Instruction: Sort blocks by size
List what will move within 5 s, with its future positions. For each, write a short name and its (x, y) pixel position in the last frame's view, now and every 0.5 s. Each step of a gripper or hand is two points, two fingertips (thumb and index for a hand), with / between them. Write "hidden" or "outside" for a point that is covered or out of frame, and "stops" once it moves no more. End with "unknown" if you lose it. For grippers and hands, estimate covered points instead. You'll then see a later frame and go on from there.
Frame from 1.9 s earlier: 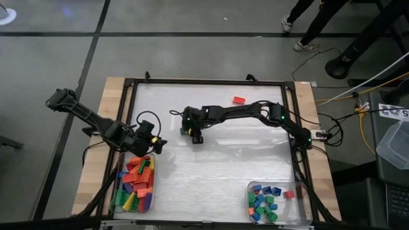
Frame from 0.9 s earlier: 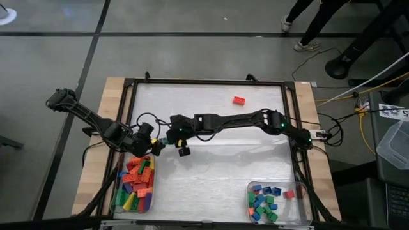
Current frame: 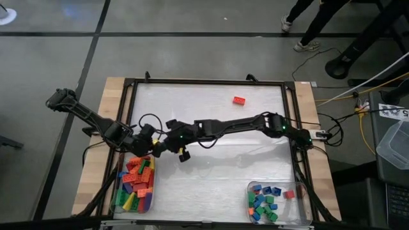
long green brick: (160, 144) (157, 150) (158, 153) (158, 160) (146, 173) (143, 183) (146, 186) stops
human hand: outside outside outside outside outside (238, 226)/(241, 218) (244, 223)/(248, 213) (248, 224)/(253, 215) (248, 227)/(254, 223) outside outside
robot's left gripper: (162, 146)/(167, 149) (164, 151)/(167, 153) (164, 154)/(166, 156) (163, 158)/(165, 160) (142, 178)/(143, 180) (136, 177)/(138, 181) (136, 176)/(140, 181) (137, 176)/(140, 180) (138, 175)/(141, 180) stops
robot's right gripper: (167, 148)/(165, 142) (166, 152)/(163, 146) (166, 153)/(162, 147) (167, 147)/(163, 137) (187, 129)/(183, 120) (217, 110)/(216, 100) (232, 100)/(235, 91) (236, 100)/(239, 91) (235, 104)/(237, 95) (228, 103)/(234, 96) (231, 104)/(238, 98)

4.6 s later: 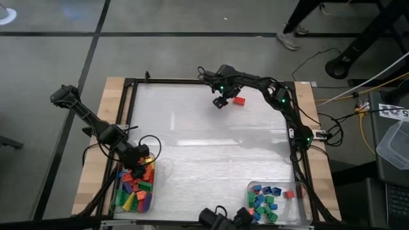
robot's right gripper: (228, 103)/(235, 97) (231, 104)/(238, 98) (231, 104)/(238, 98) (230, 102)/(238, 97) (224, 103)/(233, 99) (228, 100)/(236, 97) (227, 102)/(236, 99) (229, 102)/(237, 99) (234, 100)/(242, 94) (240, 96)/(247, 90) (240, 99)/(247, 92)

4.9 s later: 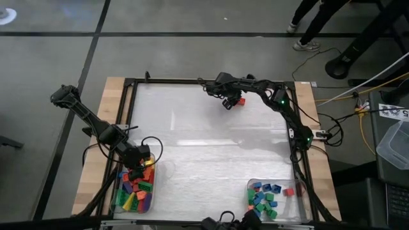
red-orange brick: (239, 101) (239, 101) (239, 99) (240, 98) (240, 98) (239, 100) (235, 105) (231, 113) (229, 119) stops
robot's right gripper: (241, 99)/(247, 92) (239, 97)/(244, 89) (235, 97)/(241, 90) (236, 97)/(242, 90) (240, 96)/(246, 89) (239, 99)/(245, 91) (233, 105)/(239, 97) (221, 119)/(228, 112) (210, 135)/(216, 128) (215, 114)/(221, 106) (233, 110)/(241, 103)

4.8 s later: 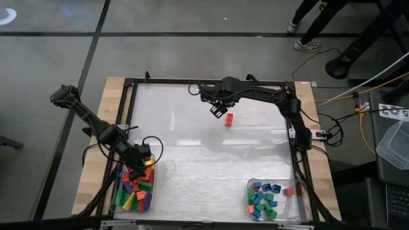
red-orange brick: (229, 119) (229, 119) (229, 119) (229, 120) (229, 120) (225, 121) (209, 125) (186, 139) (180, 155) stops
robot's left gripper: (145, 170)/(146, 176) (146, 169)/(146, 175) (146, 169)/(146, 175) (146, 169)/(146, 175) (146, 169)/(146, 175) (146, 169)/(146, 175) (146, 168)/(146, 175) (154, 166)/(153, 173) (167, 157)/(167, 164) (174, 151)/(175, 158) (177, 151)/(179, 158)
robot's right gripper: (225, 106)/(233, 99) (229, 120)/(239, 115) (214, 117)/(223, 112) (225, 118)/(234, 112) (228, 121)/(237, 117) (224, 124)/(232, 119) (216, 127)/(219, 125) (185, 144)/(187, 142) (181, 160)/(181, 156) stops

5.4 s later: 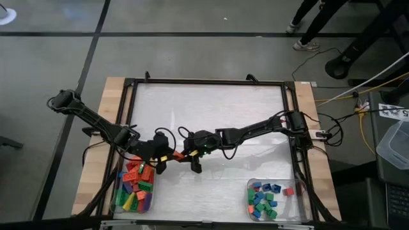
red-orange brick: (178, 155) (162, 173) (130, 188) (129, 187) stops
robot's left gripper: (177, 155)/(178, 158) (165, 168)/(165, 170) (132, 179)/(134, 183) (157, 157)/(154, 164) (156, 126)/(155, 133) (153, 122)/(153, 130) (157, 122)/(157, 129) (160, 128)/(160, 135) (159, 126)/(160, 133) (158, 118)/(160, 125) (156, 110)/(159, 116)
robot's right gripper: (179, 161)/(179, 157) (184, 166)/(183, 157) (197, 156)/(196, 145) (216, 145)/(214, 134) (237, 139)/(237, 129) (254, 134)/(254, 124) (259, 135)/(258, 126) (257, 141)/(255, 132) stops

